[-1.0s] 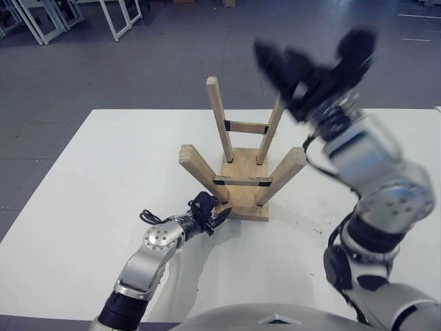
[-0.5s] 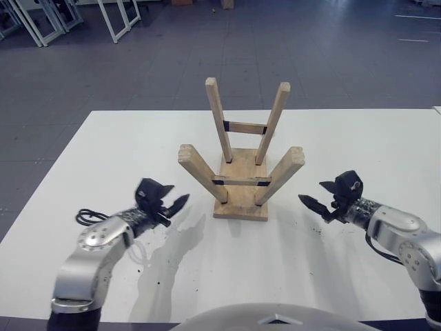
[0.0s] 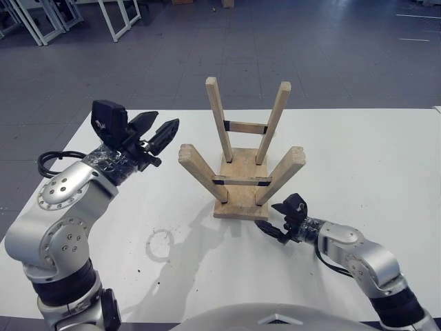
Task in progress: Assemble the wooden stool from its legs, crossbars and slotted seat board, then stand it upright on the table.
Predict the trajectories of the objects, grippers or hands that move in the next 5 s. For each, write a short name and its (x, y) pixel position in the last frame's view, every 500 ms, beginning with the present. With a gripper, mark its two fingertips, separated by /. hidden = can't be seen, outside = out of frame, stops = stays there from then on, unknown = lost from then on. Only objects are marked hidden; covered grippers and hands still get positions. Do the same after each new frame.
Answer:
wooden stool: (243, 166) (243, 165) (243, 164) (243, 163) (231, 161) (222, 160) (214, 165) (215, 164) (216, 164) (218, 165) (220, 164)
left gripper: (178, 119)/(158, 112) (193, 89)/(170, 82) (207, 58)/(182, 52) (146, 72)/(118, 70) (108, 86)/(79, 84) (160, 85)/(122, 70) (120, 16)/(70, 13) (160, 90)/(126, 78) (200, 163)/(183, 143) (203, 185)/(192, 169) (196, 184)/(188, 163)
right gripper: (254, 221)/(271, 205) (254, 218)/(271, 203) (254, 215)/(271, 201) (269, 209)/(288, 196) (265, 202)/(283, 187) (266, 201)/(285, 185) (223, 160)/(243, 138) (261, 155)/(282, 136) (300, 150)/(320, 135) (308, 170)/(315, 150) (289, 157)/(294, 134)

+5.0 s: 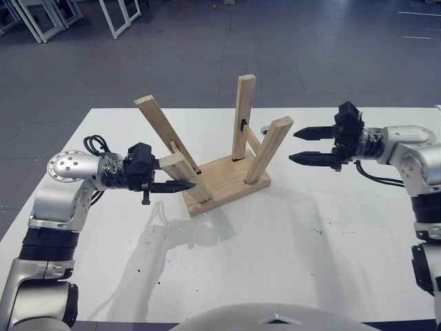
wooden stool: (220, 164) (223, 163) (234, 183) (236, 203) (238, 218) (239, 218) (243, 217) (240, 213) (235, 208) (236, 172) (237, 146)
left gripper: (196, 184)/(188, 163) (198, 180)/(191, 162) (203, 189)/(205, 174) (186, 160)/(186, 150) (169, 157)/(168, 146) (164, 242)/(162, 211) (183, 263)/(183, 227) (200, 258)/(193, 230) (199, 248)/(191, 229) (198, 163)/(192, 161) (197, 101)/(193, 110)
right gripper: (289, 157)/(294, 134) (267, 152)/(276, 137) (278, 190)/(285, 174) (291, 163)/(296, 155) (308, 164)/(311, 159) (322, 260)/(325, 237) (285, 283)/(287, 243) (283, 258)/(287, 237) (283, 248)/(288, 230) (277, 163)/(282, 161) (273, 101)/(277, 110)

